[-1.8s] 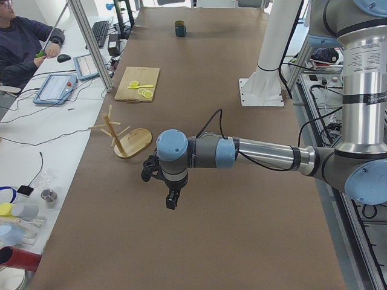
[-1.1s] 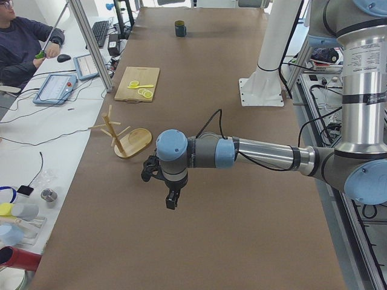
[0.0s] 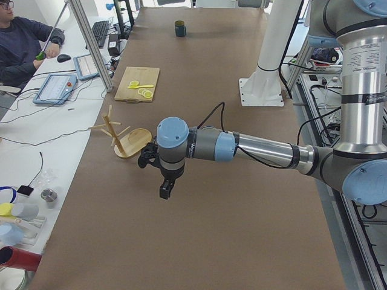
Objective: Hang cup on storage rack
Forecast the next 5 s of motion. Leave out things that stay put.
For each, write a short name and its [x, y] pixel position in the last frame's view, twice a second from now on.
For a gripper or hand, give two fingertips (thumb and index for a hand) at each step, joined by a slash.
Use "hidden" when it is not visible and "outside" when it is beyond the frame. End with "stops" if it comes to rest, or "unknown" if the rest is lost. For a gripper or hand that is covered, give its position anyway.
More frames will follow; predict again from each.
hand on the right: [46, 53]/[48, 58] [37, 42]/[36, 45] [27, 29]/[22, 29] [27, 16]/[22, 12] [31, 9]/[26, 4] [33, 6]/[27, 1] stops
robot's left gripper: [167, 195]/[177, 175] [155, 188]/[168, 170] [146, 184]/[161, 167] [145, 185]/[159, 168] [145, 185]/[160, 168] stops
robot's right gripper: [194, 7]/[194, 1] [188, 3]/outside [185, 6]/[183, 0] [179, 16]/[178, 11] [179, 26]/[177, 20] [178, 25]/[177, 19] [181, 24]/[180, 19] [180, 25]/[179, 21] [180, 24]/[179, 23] [178, 23]/[178, 23] [174, 25]/[174, 24]

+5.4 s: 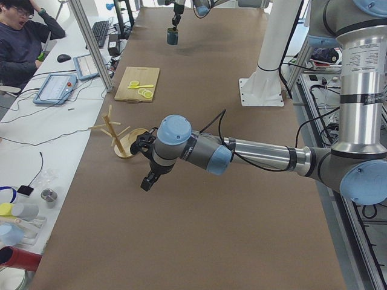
dark teal mug with yellow interior: [172, 36] [176, 48] [180, 61] [184, 73] [187, 85] [189, 93] stops
hand on the right: [29, 4]/[22, 1] [28, 5]/[22, 1] [27, 5]/[21, 1] [27, 5]/[21, 1] [28, 5]/[22, 1] [29, 6]/[23, 1] [29, 6]/[24, 1] [30, 6]/[25, 1] [31, 8]/[25, 3] [32, 10]/[26, 4] [34, 10]/[29, 7]
robot's left gripper: [148, 187]/[162, 170] [148, 187]/[162, 170] [148, 188]/[163, 171] [148, 189]/[163, 172] [148, 190]/[163, 173] [148, 190]/[162, 173] [148, 189]/[162, 172] [145, 182]/[159, 165] [147, 164]/[164, 151] [155, 147]/[170, 135] [160, 133]/[172, 122]
robot's right gripper: [174, 31]/[174, 31] [176, 43]/[176, 42] [182, 56]/[182, 56] [190, 68]/[191, 68] [191, 82]/[191, 82] [193, 87]/[196, 86] [190, 84]/[197, 81] [182, 69]/[191, 63] [175, 55]/[181, 48] [172, 37]/[175, 31] [174, 20]/[175, 13]

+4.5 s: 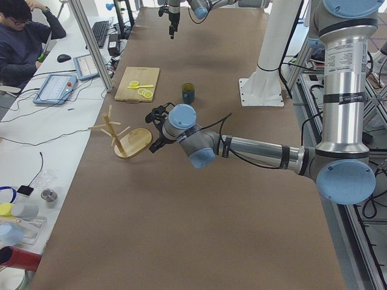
robot's left gripper: [155, 147]/[170, 135] [160, 134]/[172, 123] [163, 122]/[174, 112] [171, 113]/[181, 104] [178, 107]/[187, 100] [178, 108]/[186, 100] [181, 107]/[189, 100] [184, 105]/[189, 101] [185, 102]/[189, 99] stops
robot's right gripper: [172, 38]/[175, 31] [174, 20]/[175, 14] [181, 8]/[180, 2] [185, 7]/[185, 1] stops

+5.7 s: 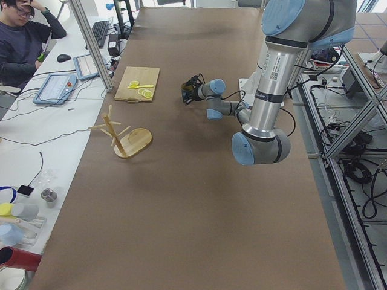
dark teal mug with yellow interior: [189, 94] [188, 93] [188, 93] [188, 92] [187, 91] [181, 83] [172, 76] [161, 68] [151, 62] [137, 67] [126, 77]
robot's left gripper: [184, 101]/[187, 99] [179, 101]/[182, 99] [178, 101]/[181, 98] [180, 100]/[182, 98] [180, 98]/[181, 97] [178, 96]/[178, 95] [178, 84]/[178, 83] [169, 73]/[169, 73] [158, 72]/[158, 71] [146, 75]/[146, 74] [129, 84]/[128, 84]

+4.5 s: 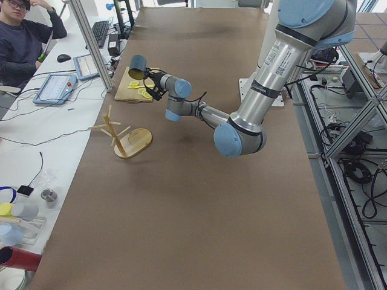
dark teal mug with yellow interior: [138, 67] [126, 77] [116, 86] [117, 92] [115, 95] [114, 99] [114, 102] [114, 104] [114, 107] stops
hand on the right: [34, 5]/[29, 2] [30, 8]/[23, 4] [26, 9]/[18, 5] [27, 7]/[20, 2] stops
robot's left gripper: [147, 74]/[146, 74] [129, 84]/[128, 83] [127, 89]/[126, 89] [127, 93]/[126, 93] [125, 94]/[125, 94] [124, 98]/[123, 98] [125, 102]/[124, 102] [125, 105]/[124, 104] [125, 107]/[124, 107] stops

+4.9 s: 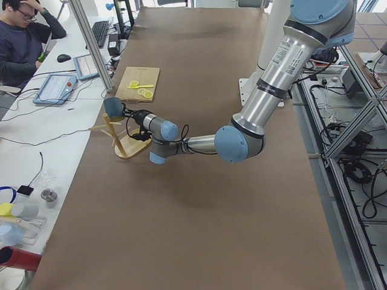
robot's left gripper: [125, 109]/[124, 109] [124, 110]/[124, 109] [128, 110]/[121, 110] [133, 111]/[119, 109] [140, 109]/[126, 107] [146, 102]/[133, 98] [159, 99]/[151, 88] [166, 106]/[165, 91] [165, 115]/[171, 99] [169, 118]/[181, 106] [167, 122]/[182, 112]

